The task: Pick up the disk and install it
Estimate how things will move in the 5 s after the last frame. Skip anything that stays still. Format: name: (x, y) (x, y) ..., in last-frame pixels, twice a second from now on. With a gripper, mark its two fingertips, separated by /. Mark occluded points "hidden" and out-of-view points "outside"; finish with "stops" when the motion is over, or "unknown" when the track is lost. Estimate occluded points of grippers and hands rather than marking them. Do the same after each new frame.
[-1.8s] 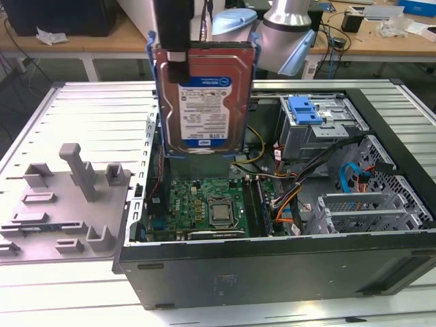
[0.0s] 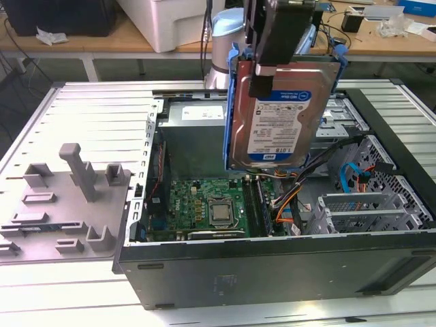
hard disk in blue caddy: (279, 113) (281, 113) (282, 113) (283, 114) (288, 114) (293, 114) (298, 114) (303, 114) (311, 116) (319, 118) (327, 121)
gripper: (257, 85)/(261, 97) (257, 85)/(262, 98) (258, 85)/(263, 98) (259, 86)/(264, 99) (262, 86)/(267, 99) (266, 86)/(271, 99) (270, 86)/(276, 99) (279, 86)/(286, 99) (294, 87)/(301, 100) (296, 88)/(303, 102) (302, 92)/(310, 106)

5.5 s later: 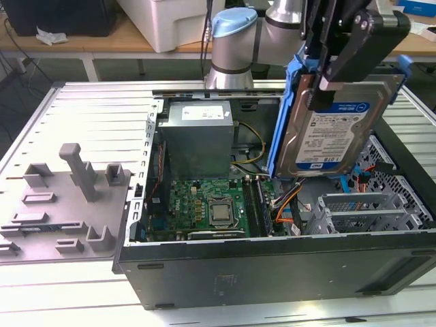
hard disk in blue caddy: (334, 123) (344, 125) (352, 126) (356, 127) (363, 131) (372, 137) (381, 143) (388, 145) (394, 146) (400, 148) (405, 150)
gripper: (310, 94)/(318, 108) (319, 96)/(327, 110) (327, 97)/(337, 112) (332, 97)/(341, 112) (341, 101)/(352, 116) (346, 108)/(356, 124) (354, 112)/(365, 128) (364, 114)/(376, 130) (372, 115)/(384, 131) (379, 117)/(392, 133) (383, 119)/(395, 135)

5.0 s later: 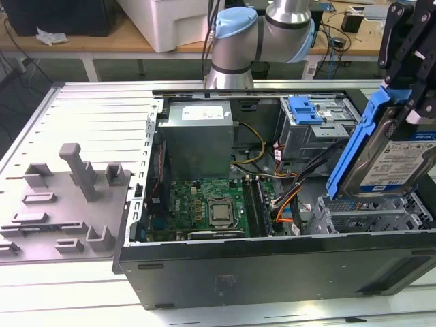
hard disk in blue caddy: (405, 150) (404, 150) (404, 151) (404, 151) (403, 151) (402, 151) (401, 151) (401, 153) (400, 154) (399, 156) (398, 158)
gripper: (383, 119)/(395, 135) (383, 119)/(396, 135) (382, 120)/(394, 136) (382, 120)/(393, 137) (381, 121)/(393, 137) (380, 120)/(392, 136) (379, 121)/(391, 137) (379, 122)/(391, 139) (379, 124)/(390, 140) (378, 126)/(389, 142) (377, 128)/(389, 144)

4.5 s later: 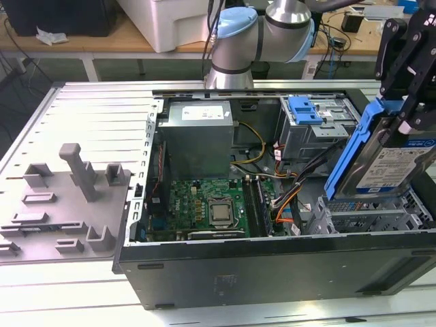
hard disk in blue caddy: (399, 156) (398, 158) (397, 160) (396, 161) (395, 163) (394, 164) (393, 165) (393, 167) (391, 169) stops
gripper: (378, 126)/(389, 142) (377, 128)/(389, 144) (378, 130)/(389, 146) (377, 132)/(389, 148) (377, 133)/(388, 150) (376, 135)/(387, 151) (376, 136)/(386, 152) (375, 137)/(386, 154) (375, 139)/(385, 155) stops

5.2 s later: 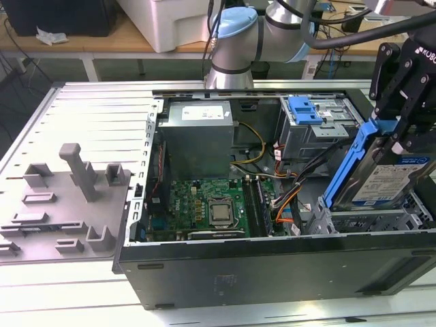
hard disk in blue caddy: (389, 172) (388, 173) (387, 175) (386, 177) (384, 178) (383, 180) (382, 181) (381, 183) (379, 185) (378, 187) (377, 189)
gripper: (373, 142)/(384, 159) (373, 144)/(383, 160) (372, 145)/(382, 162) (371, 147)/(381, 164) (370, 149)/(380, 166) (369, 151)/(379, 168) (368, 153)/(378, 169) (367, 155)/(377, 171) (366, 157)/(375, 173) (365, 158)/(374, 175) (364, 161)/(373, 177)

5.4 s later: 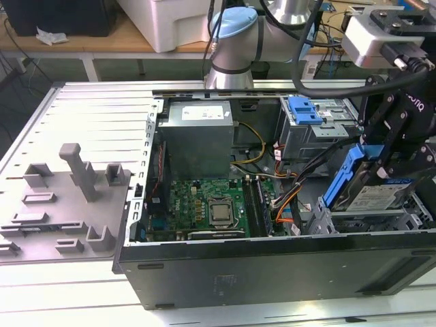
hard disk in blue caddy: (375, 191) (374, 193) (373, 195) (371, 196) (365, 204) (358, 212) (351, 220) (346, 226) stops
gripper: (363, 162)/(372, 179) (362, 165)/(371, 181) (360, 167)/(369, 183) (359, 169)/(368, 186) (359, 169)/(368, 186) (359, 169)/(368, 186) (358, 165)/(370, 189) stops

